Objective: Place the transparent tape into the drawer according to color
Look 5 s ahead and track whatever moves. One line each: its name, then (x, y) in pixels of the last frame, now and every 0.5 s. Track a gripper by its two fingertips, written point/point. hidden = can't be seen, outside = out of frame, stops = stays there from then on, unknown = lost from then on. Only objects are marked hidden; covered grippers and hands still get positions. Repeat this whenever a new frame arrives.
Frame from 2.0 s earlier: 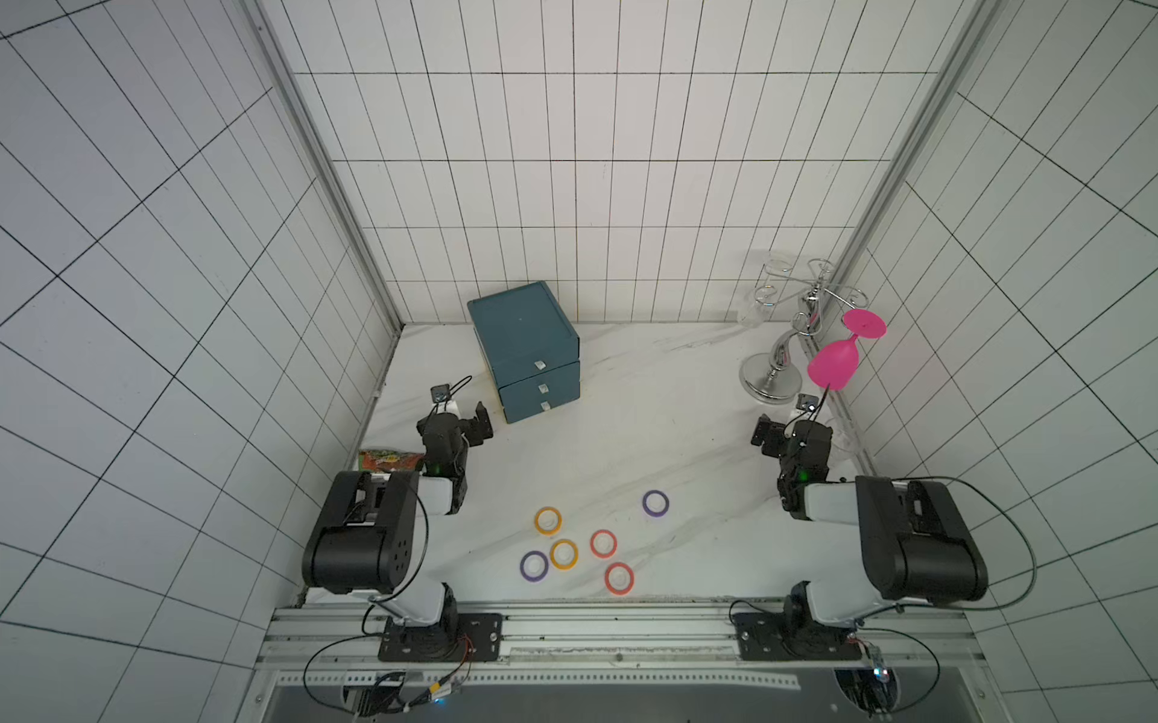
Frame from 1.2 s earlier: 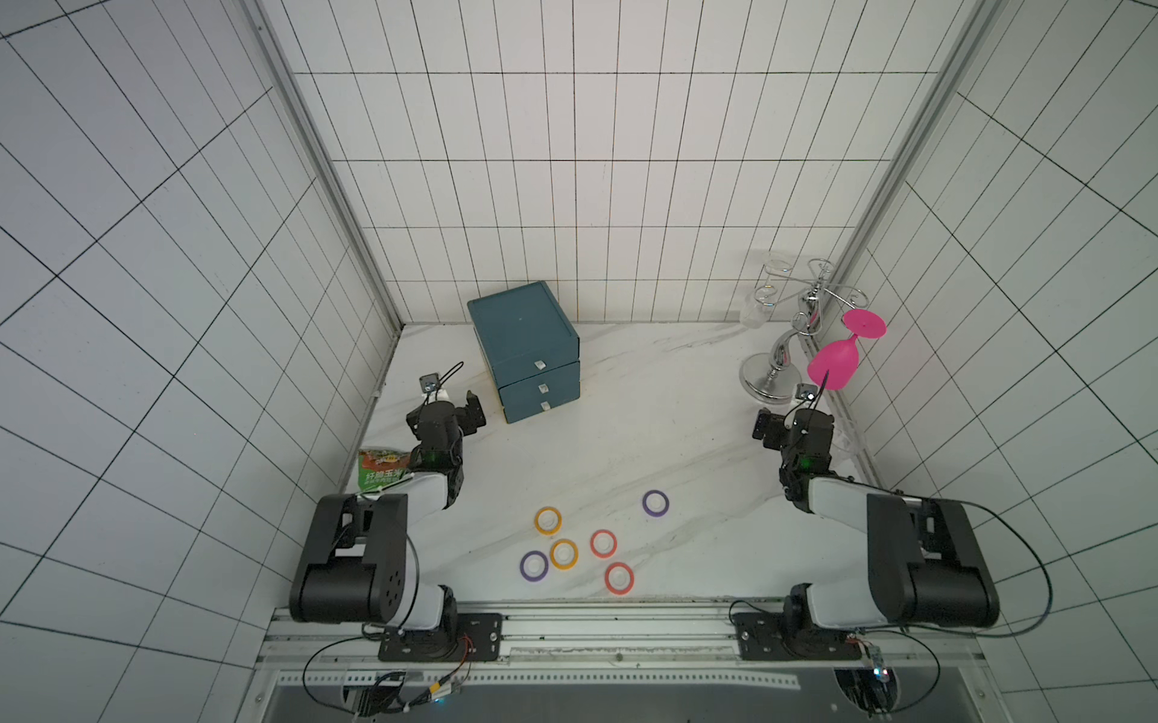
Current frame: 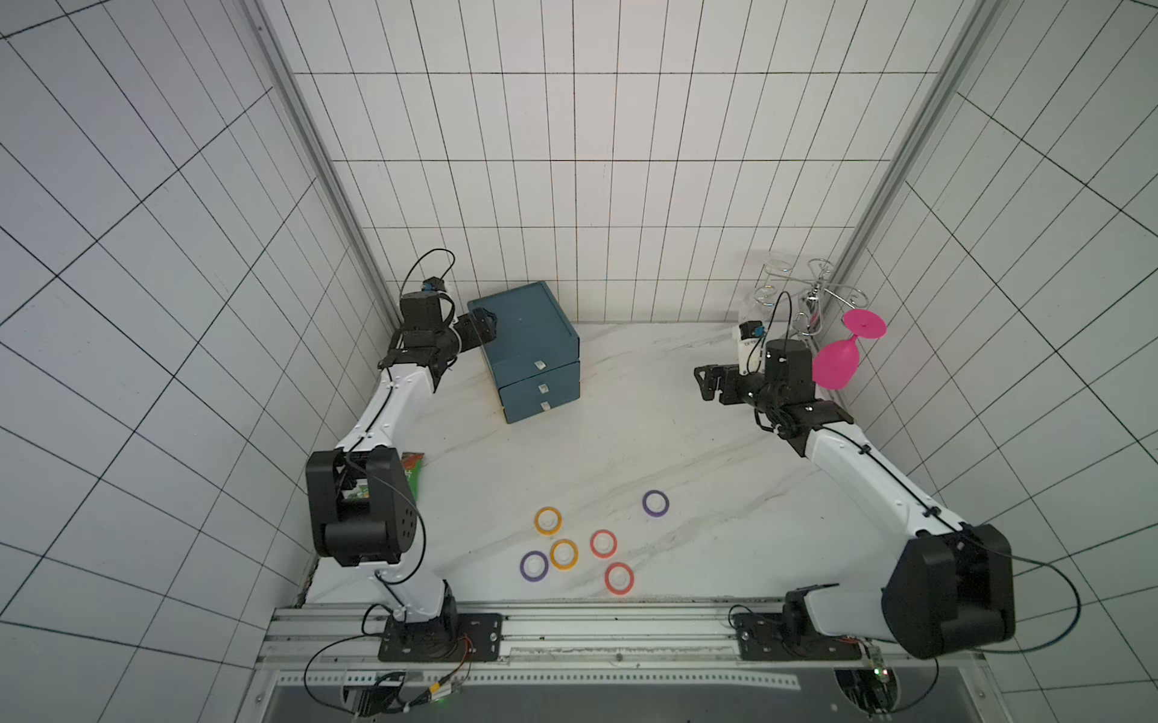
teal drawer cabinet: (527, 351) (546, 349) (579, 344) (586, 343) stops
robot's left gripper: (463, 330)/(495, 317) (499, 334)/(528, 328) (536, 325)/(564, 323) (537, 335)/(568, 332) (542, 336)/(569, 331) (542, 340)/(569, 335) (543, 340)/(569, 336) (544, 340)/(569, 336) (544, 341)/(569, 336) (544, 340)/(569, 336) (534, 337)/(568, 330)
robot's right gripper: (695, 371)/(735, 369) (693, 376)/(732, 373) (672, 379)/(707, 375) (616, 367)/(645, 366) (602, 351)/(617, 356) (598, 350)/(609, 355) (598, 354)/(604, 358) (603, 357)/(604, 358) (613, 381)/(613, 381) (611, 392)/(625, 399) (624, 432)/(658, 432)

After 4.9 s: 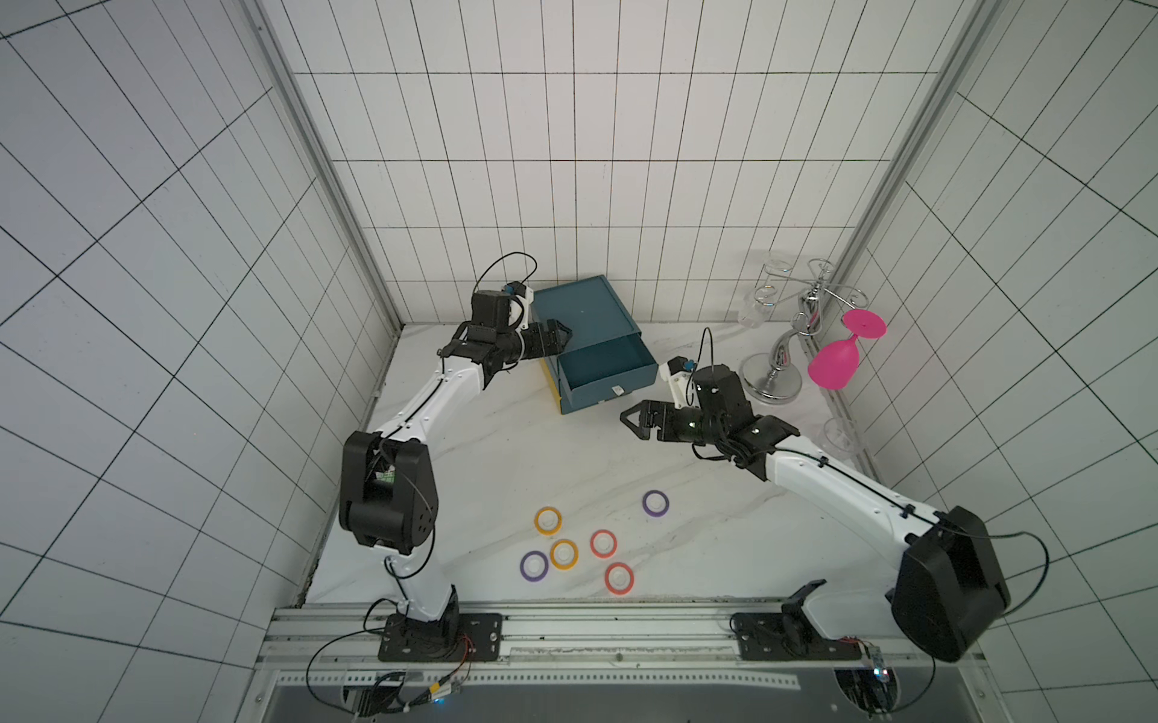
purple tape ring: (655, 502) (655, 502) (655, 502) (658, 501) (656, 466) (657, 380) (635, 342) hidden hidden hidden hidden
robot's left gripper: (537, 339)/(571, 333) (514, 366)/(549, 357) (506, 414)/(542, 402) (506, 420)/(541, 407) (501, 427)/(537, 414) (500, 444)/(537, 429) (498, 455)/(536, 440) (504, 469)/(544, 456) (515, 506)/(555, 499) (510, 549)/(542, 545) (510, 562)/(534, 558)
robot's right gripper: (620, 418)/(651, 420) (642, 482)/(676, 474) (654, 504)/(677, 496) (663, 501)/(670, 499) (663, 478)/(670, 476) (665, 379)/(671, 378) (644, 339)/(651, 339) (633, 349)/(654, 345) (644, 372)/(687, 365) (656, 438)/(696, 433) (657, 444)/(696, 440)

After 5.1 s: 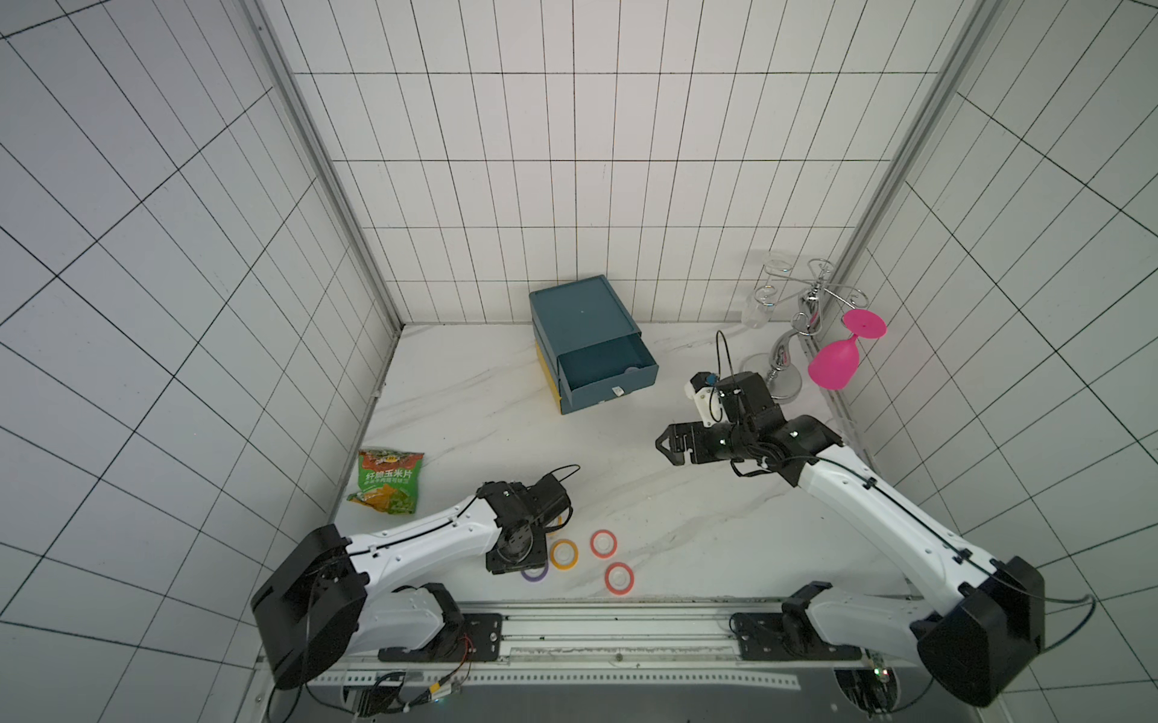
purple tape ring: (534, 566) (534, 566) (534, 566) (532, 513) (561, 392) hidden hidden (590, 383) stops
robot's left gripper: (510, 563)/(534, 560) (516, 572)/(533, 570) (522, 570)/(529, 569) (519, 516)/(526, 514) (545, 402)/(552, 401) (568, 351)/(574, 350) (566, 356)/(591, 355) (531, 335)/(565, 325) (542, 337)/(568, 327) stops
robot's right gripper: (657, 444)/(696, 440) (661, 443)/(699, 440) (662, 446)/(700, 444) (664, 447)/(701, 448) (666, 442)/(702, 445) (666, 438)/(701, 442) (664, 438)/(699, 442) (648, 425)/(683, 424) (629, 404)/(663, 397) (616, 392)/(641, 386) (605, 382)/(626, 375)

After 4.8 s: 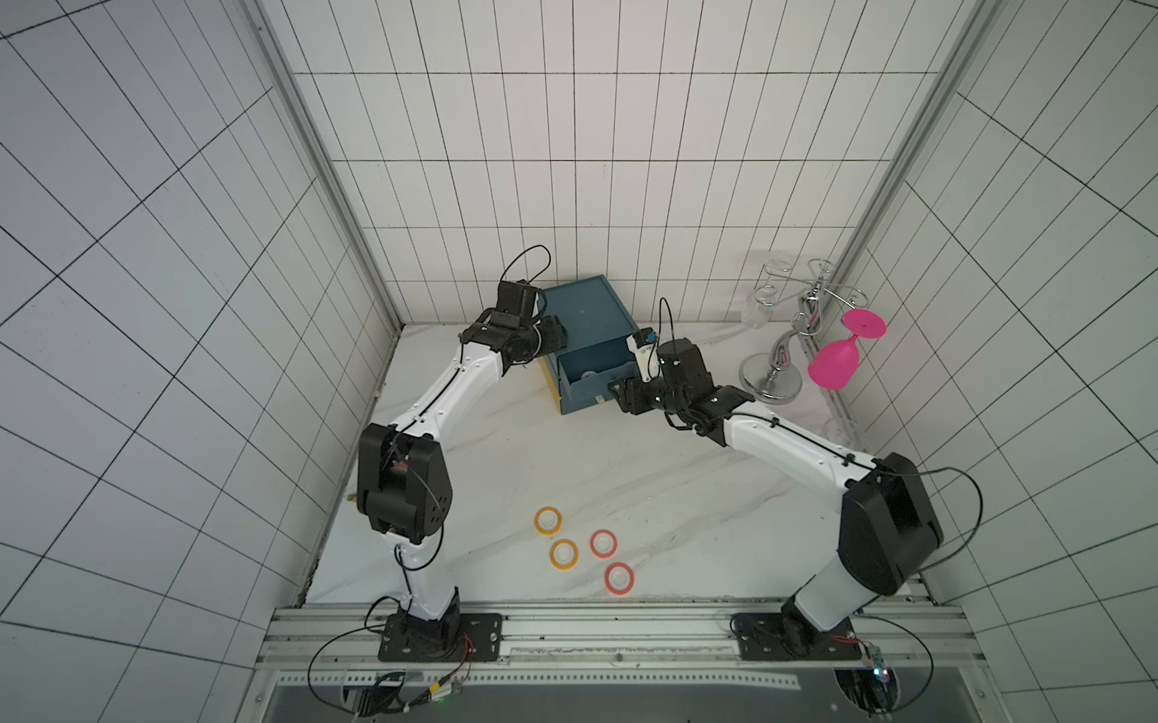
robot's right gripper: (608, 387)/(631, 380) (596, 371)/(617, 364) (588, 359)/(608, 353) (591, 368)/(613, 364) (599, 371)/(615, 376) (597, 369)/(607, 376) (598, 374)/(607, 381) (602, 379)/(602, 380) (611, 398)/(612, 399) (613, 414)/(622, 421) (612, 459)/(637, 462)

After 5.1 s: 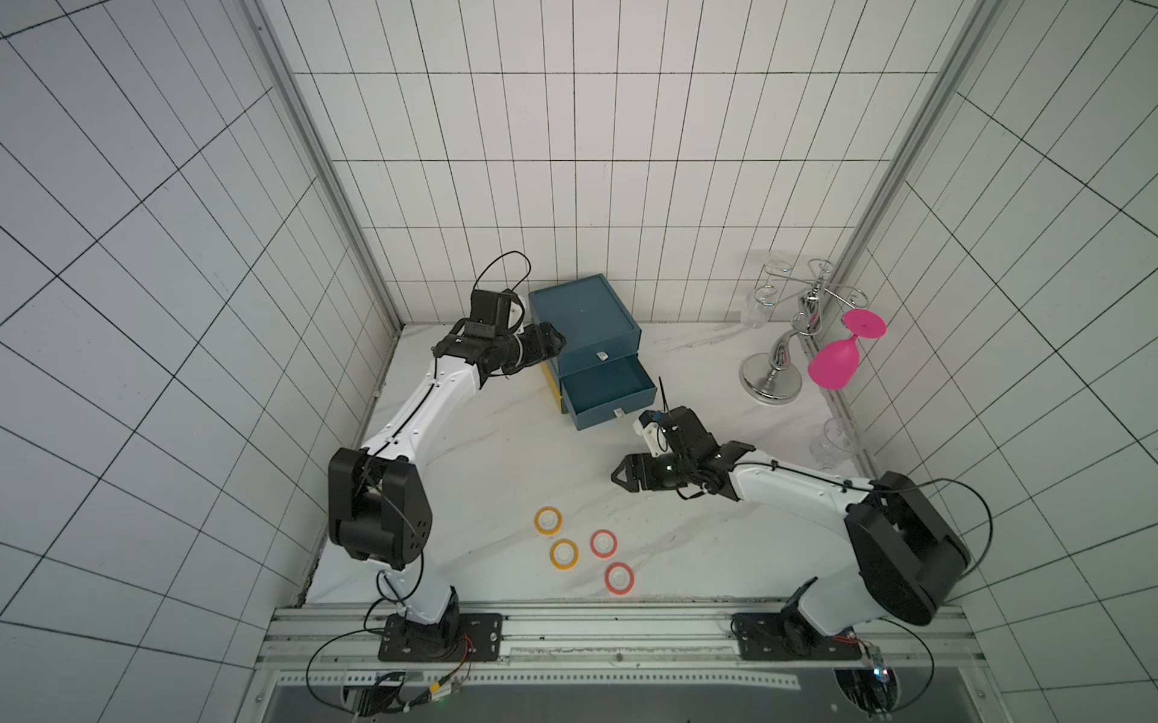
red tape ring: (619, 578) (619, 578) (619, 578) (619, 578) (621, 578) (622, 568) (633, 502) (632, 409) (625, 381) (615, 394) (613, 398)
robot's left gripper: (535, 354)/(564, 341) (516, 391)/(547, 374) (514, 398)/(545, 381) stops
robot's right gripper: (612, 479)/(638, 478) (624, 551)/(646, 532) (626, 571)/(644, 548) (622, 576)/(637, 554) (624, 577)/(633, 563) (625, 571)/(630, 564) (638, 500)/(644, 496) (640, 405)/(646, 403) (632, 379)/(638, 378) (620, 382)/(639, 378) (603, 445)/(625, 432)

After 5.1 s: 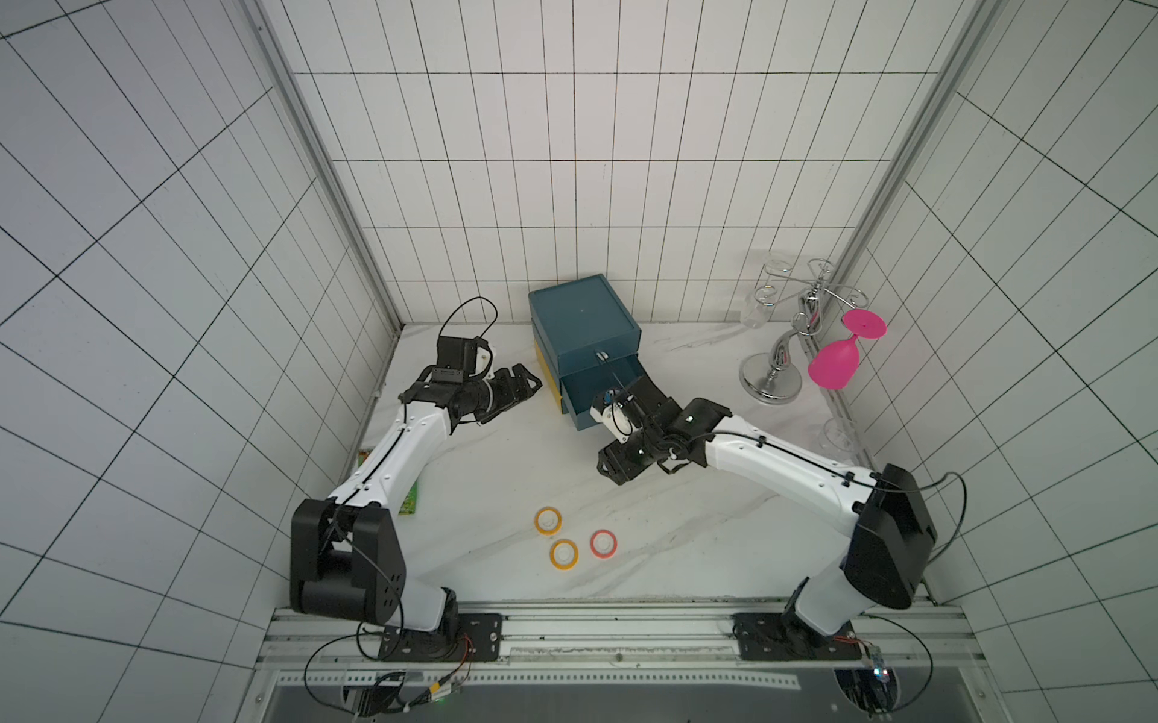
red tape ring: (603, 542) (603, 542) (603, 542) (603, 542) (603, 542) (604, 517) (609, 418) (608, 386) (603, 401) stops
robot's left gripper: (509, 402)/(540, 383) (509, 407)/(539, 388) (506, 420)/(537, 401) (504, 420)/(535, 401) (502, 419)/(533, 400) (502, 419)/(533, 400) (505, 400)/(535, 381) (521, 368)/(550, 350) (535, 358)/(566, 342) (543, 349)/(566, 338) (544, 348)/(565, 339)
robot's right gripper: (600, 469)/(623, 453) (602, 533)/(620, 512) (603, 545)/(617, 527) (605, 546)/(617, 531) (606, 540)/(610, 534) (609, 511)/(614, 507) (620, 402)/(626, 400) (615, 382)/(621, 381) (606, 388)/(629, 381) (612, 420)/(642, 412) (609, 412)/(628, 407)

